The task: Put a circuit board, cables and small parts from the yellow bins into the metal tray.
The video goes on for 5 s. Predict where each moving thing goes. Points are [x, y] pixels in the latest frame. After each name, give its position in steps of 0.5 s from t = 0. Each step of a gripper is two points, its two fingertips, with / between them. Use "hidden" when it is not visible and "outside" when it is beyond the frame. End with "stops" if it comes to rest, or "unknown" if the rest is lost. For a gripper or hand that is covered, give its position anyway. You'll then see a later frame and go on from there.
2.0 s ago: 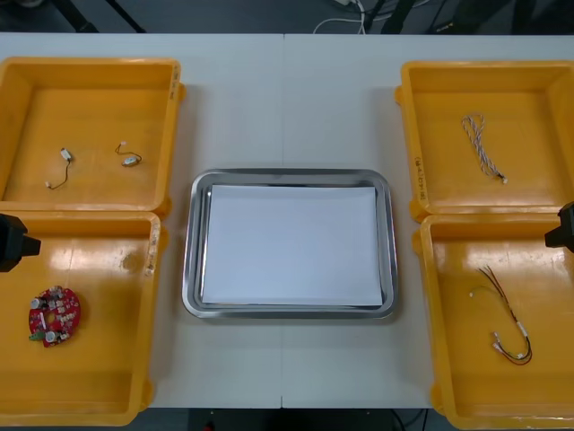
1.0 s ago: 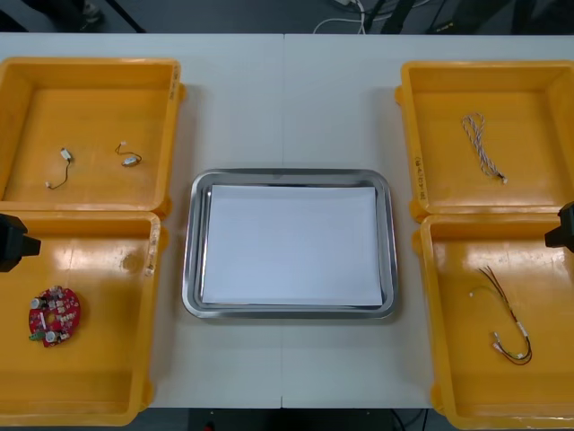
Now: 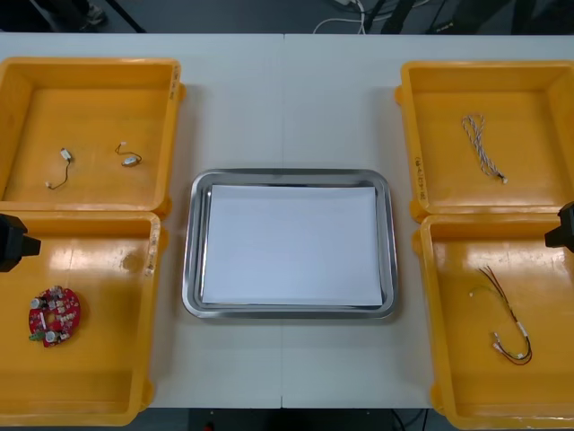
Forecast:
robot's left gripper: [40, 248]/[5, 247] [40, 248]/[5, 247] [40, 248]/[5, 247] [40, 248]/[5, 247] [40, 248]/[5, 247] [40, 248]/[5, 247] [42, 254]/[8, 254] [42, 258]/[8, 257] [32, 267]/[4, 252] [20, 281]/outside [11, 301]/outside
robot's right gripper: [546, 242]/outside [546, 242]/outside [546, 242]/outside [546, 242]/outside [546, 242]/outside [546, 242]/outside [546, 241]/outside [542, 243]/outside [539, 269]/[572, 273] [539, 298]/[572, 300] [537, 307]/[570, 310]

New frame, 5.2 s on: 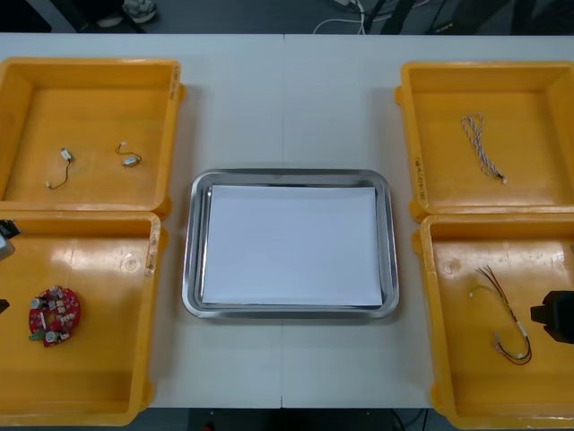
round red circuit board: [55, 316] [55, 316] [55, 316] [55, 316] [55, 316] [55, 316] [55, 316] [55, 315] [54, 314] [54, 312] [39, 293]
red, black and yellow wire harness: [509, 319] [509, 319] [509, 319] [509, 319] [509, 319] [509, 319] [510, 316] [514, 315] [519, 316] [524, 318] [553, 305]
robot's left gripper: [7, 306]/outside [8, 312]/outside [8, 324]/outside [23, 339]/[14, 309] [30, 358]/[22, 328] [37, 357]/[30, 328] [43, 351]/[35, 323] [49, 350]/[41, 322] [47, 339]/[45, 334] [44, 334]/[43, 329] [21, 314]/[20, 309]
robot's right gripper: [531, 314]/[563, 316] [526, 316]/[557, 310] [518, 321]/[547, 314] [515, 323]/[544, 318] [511, 327]/[539, 323] [505, 328]/[527, 324] [517, 323]/[517, 322] [515, 320]/[516, 320] [516, 320]/[517, 320] [533, 324]/[533, 324] [566, 310]/[567, 310]

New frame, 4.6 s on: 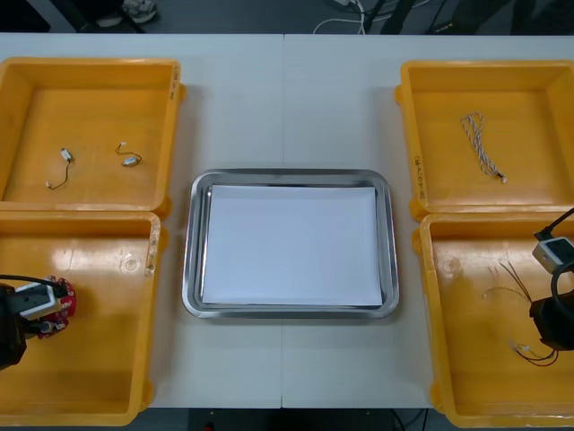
round red circuit board: [48, 308] [37, 289] [32, 268] [78, 232] [132, 224] [168, 225] [193, 231] [210, 246] [229, 262] [237, 268] [238, 268]
red, black and yellow wire harness: [531, 317] [559, 302] [570, 264] [548, 235] [507, 241] [475, 242] [455, 242] [453, 242] [461, 244] stops
robot's left gripper: [38, 330]/[37, 325] [23, 310]/[22, 304] [23, 296]/[20, 290] [73, 261]/[69, 256] [132, 248]/[127, 243] [175, 252]/[170, 249] [205, 256]/[200, 253] [212, 278]/[207, 275] [234, 285]/[230, 281] [243, 285]/[238, 282] [240, 287]/[235, 284]
robot's right gripper: [540, 323]/[540, 323] [572, 307]/[572, 306] outside [561, 235]/[561, 235] [515, 239]/[515, 238] [476, 240]/[477, 240] [460, 240]/[461, 239] [459, 240]/[459, 240] [471, 244]/[471, 244] stops

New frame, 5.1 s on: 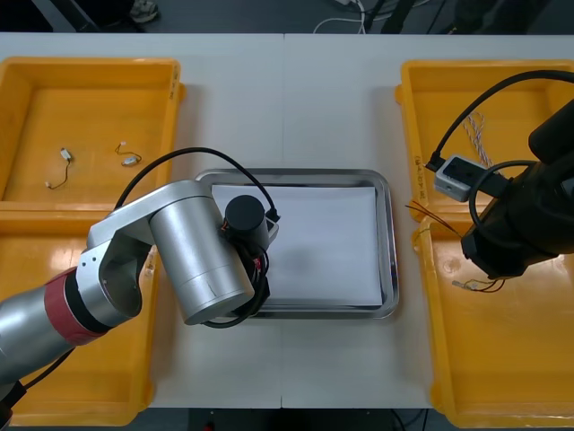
red, black and yellow wire harness: [462, 248] [462, 248] [462, 248] [462, 248] [461, 249] [431, 249] [387, 251] [352, 258] [341, 259] [336, 267] [332, 272]
robot's left gripper: [240, 287]/[235, 284] [239, 289]/[234, 286] [241, 288]/[236, 285] [250, 293]/[226, 277] [251, 288]/[227, 272] [235, 256]/[208, 241] [213, 200]/[183, 191] [148, 166]/[116, 162] [96, 150]/[65, 142] [55, 155]/[24, 148] [54, 142]/[23, 138]
robot's right gripper: [471, 247]/[471, 246] [471, 247]/[471, 246] [471, 247]/[471, 246] [471, 247]/[471, 246] [470, 247]/[470, 247] [440, 246]/[440, 246] [392, 247]/[392, 247] [356, 254]/[356, 254] [349, 252]/[349, 251] [347, 266]/[347, 265] [337, 272]/[337, 271]

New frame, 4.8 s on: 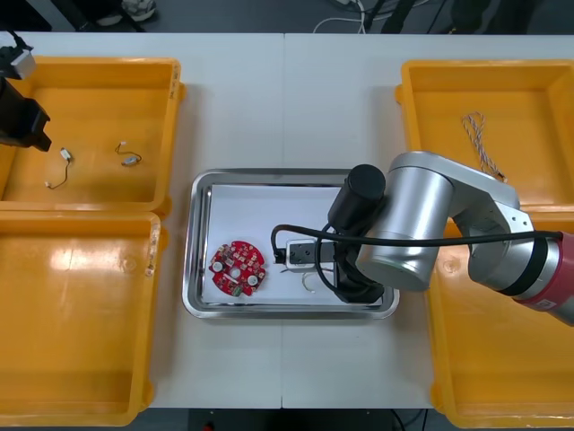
robot's left gripper: [47, 148]/[15, 143] [67, 143]/[38, 140] [73, 147]/[44, 145] [71, 150]/[43, 149] [74, 156]/[47, 155] [81, 153]/[55, 152] [82, 153]/[56, 152] [82, 154]/[56, 151] [72, 154]/[66, 153] stops
robot's right gripper: [343, 271]/[343, 270] [334, 275]/[334, 267] [334, 286]/[334, 257] [354, 273]/[356, 243] [382, 226]/[391, 198] [416, 169]/[434, 144] [457, 145]/[481, 124] [490, 145]/[518, 132] [511, 148]/[540, 141] [500, 142]/[527, 138] [485, 133]/[511, 131]

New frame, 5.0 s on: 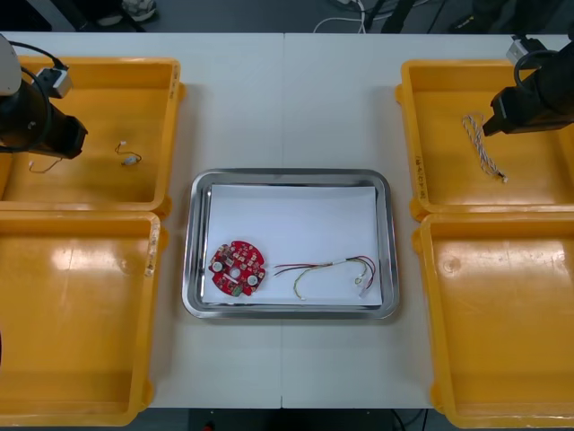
small silver part with wire lead: [58, 157] [89, 157] [120, 158] [139, 158] hidden hidden hidden hidden hidden [221, 218] [221, 218]
twisted white and purple cable: [481, 147] [481, 147] [481, 147] [481, 147] [481, 147] [480, 147] [479, 147] [485, 142] [495, 134] [504, 117] [480, 112]
robot's left gripper: [73, 151]/[67, 151] [66, 139]/[59, 137] [113, 139]/[107, 137] [180, 167]/[173, 165] [224, 192]/[218, 191] [232, 202]/[226, 201] [235, 206]/[229, 205] [247, 209]/[221, 203] [237, 216]/[210, 209] [226, 200]/[197, 195] [201, 180]/[171, 179]
robot's right gripper: [485, 133]/[511, 131] [478, 139]/[503, 137] [477, 147]/[502, 145] [470, 154]/[494, 153] [464, 155]/[488, 153] [473, 152]/[479, 152] [475, 151]/[476, 151] [478, 141]/[478, 140] [491, 138]/[492, 138] [504, 115]/[504, 115] [479, 117]/[480, 117]

